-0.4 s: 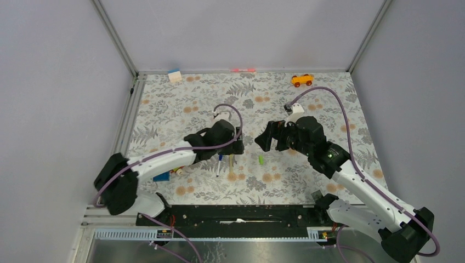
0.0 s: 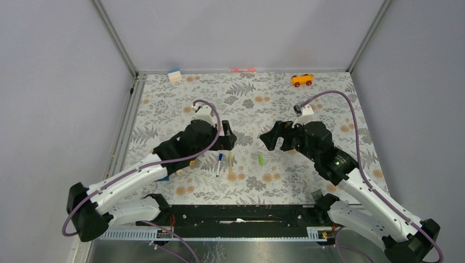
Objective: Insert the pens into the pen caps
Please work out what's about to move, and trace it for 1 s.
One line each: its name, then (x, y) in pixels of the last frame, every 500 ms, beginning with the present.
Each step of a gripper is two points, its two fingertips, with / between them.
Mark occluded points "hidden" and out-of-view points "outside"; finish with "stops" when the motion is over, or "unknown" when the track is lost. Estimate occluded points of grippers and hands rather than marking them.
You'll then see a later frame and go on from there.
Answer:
robot's left gripper: (215, 136)/(235, 137) (181, 134)/(204, 132) (165, 146)/(188, 142)

